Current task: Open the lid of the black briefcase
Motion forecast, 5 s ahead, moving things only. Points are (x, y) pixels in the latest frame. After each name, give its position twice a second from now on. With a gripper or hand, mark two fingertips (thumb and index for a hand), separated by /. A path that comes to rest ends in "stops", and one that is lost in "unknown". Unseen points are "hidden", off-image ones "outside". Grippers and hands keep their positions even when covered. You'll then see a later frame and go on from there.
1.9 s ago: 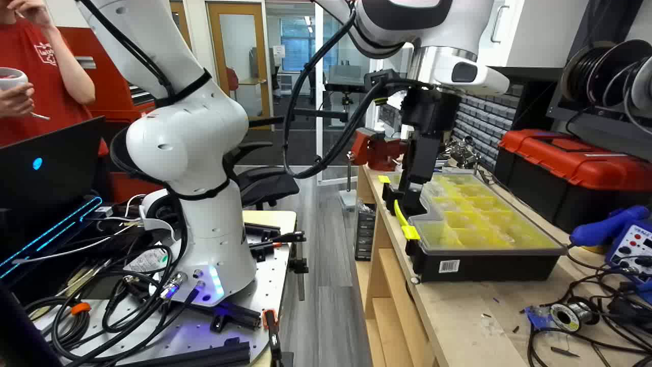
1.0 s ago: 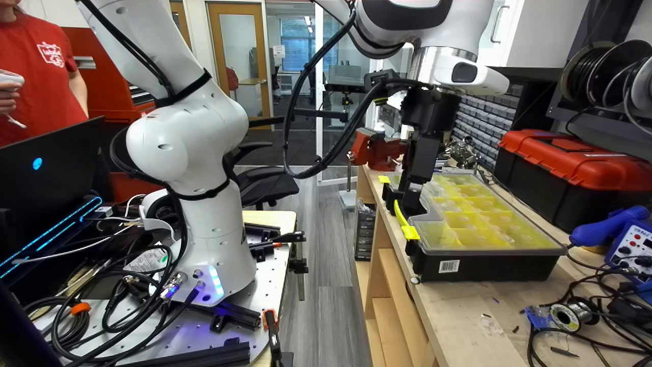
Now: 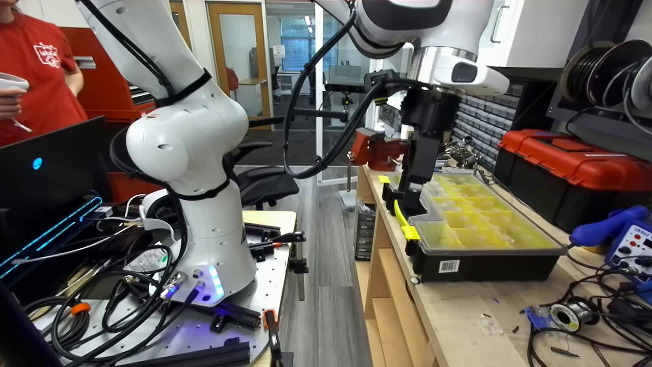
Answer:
human hand on the left: (17, 88)/(25, 93) (34, 89)/(43, 93) (50, 90)/(61, 93) (58, 91)/(70, 92) (59, 92)/(73, 91) (60, 93)/(75, 90) (69, 69)/(91, 72) (67, 71)/(87, 72) (62, 74)/(81, 74) (57, 76)/(76, 76) (55, 78)/(74, 77)
gripper: (410, 206)/(405, 192) (414, 203)/(407, 189) (418, 185)/(405, 170) (417, 189)/(404, 173) (432, 195)/(412, 176) (449, 197)/(417, 181) (451, 196)/(416, 181) (456, 196)/(419, 183) (457, 202)/(417, 192) (450, 210)/(410, 203) (442, 216)/(403, 212)

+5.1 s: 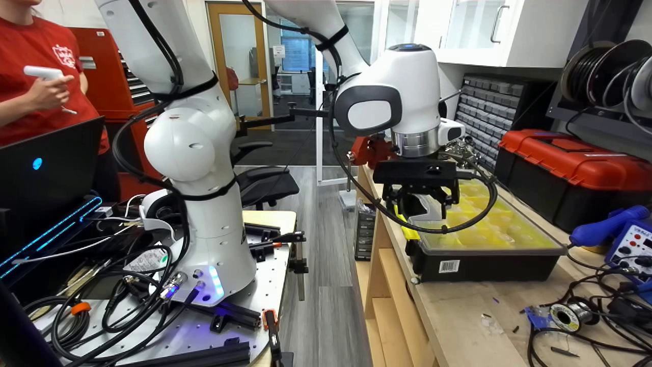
human hand on the left: (55, 79)/(73, 77) (55, 80)/(73, 78) (64, 57)/(82, 52) (62, 60)/(80, 56) (69, 63)/(87, 60) (75, 67)/(95, 64) (80, 69)/(100, 67) (73, 70)/(92, 70) (68, 75)/(87, 76) (64, 75)/(81, 76) (56, 63)/(72, 62)
gripper: (442, 216)/(403, 212) (450, 205)/(410, 206) (449, 207)/(409, 207) (446, 211)/(407, 210) (446, 213)/(407, 213) (443, 220)/(403, 219) (437, 227)/(399, 225) (436, 228)/(398, 226) (433, 234)/(395, 232) (429, 239)/(394, 236) (425, 237)/(404, 235)

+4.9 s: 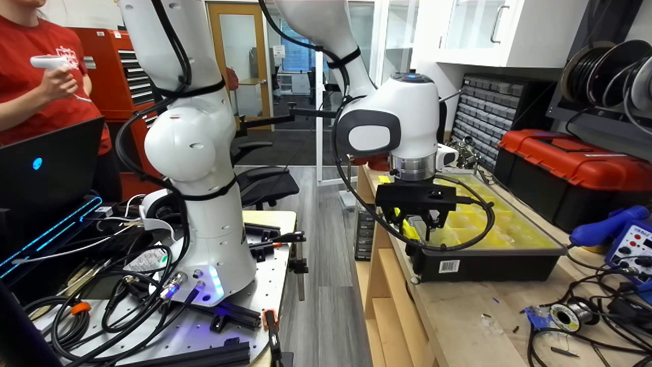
black briefcase with clear lid: (473, 227) (473, 227) (473, 227) (477, 228) (480, 225) (483, 218) (488, 211) (492, 204) (495, 202) (498, 201) (502, 201)
human hand on the left: (59, 67)/(74, 66) (47, 51)/(64, 52) (43, 33)/(60, 34) (44, 15)/(61, 18) (54, 4)/(70, 9) (80, 16)/(95, 21) (113, 41)/(128, 43) (146, 66)/(161, 66) (170, 90)/(184, 93) (172, 108)/(186, 112) (159, 112)/(174, 115)
gripper: (426, 238)/(403, 236) (419, 235)/(406, 233) (418, 230)/(409, 229) (433, 217)/(425, 218) (455, 195)/(447, 196) (485, 159)/(477, 162) (516, 132)/(507, 135) (545, 112)/(537, 117) (564, 103)/(556, 108) (574, 100)/(565, 105) (550, 122)/(534, 130)

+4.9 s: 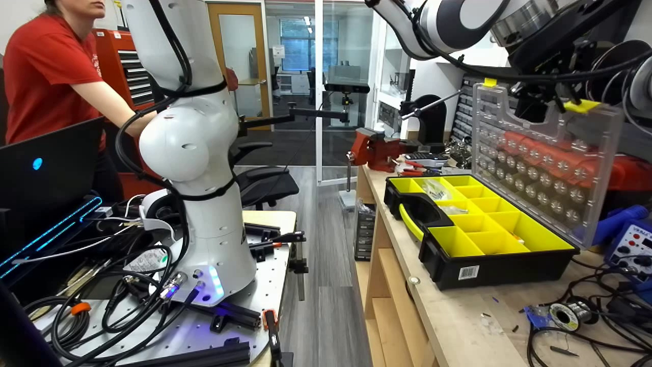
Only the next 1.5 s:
human hand on the left: (166, 118)/(181, 122) (138, 93)/(155, 95) (109, 68)/(128, 68) (87, 48)/(107, 46)
gripper: (573, 104)/(562, 111) (492, 158)/(470, 168) (485, 167)/(456, 179) (485, 167)/(456, 179)

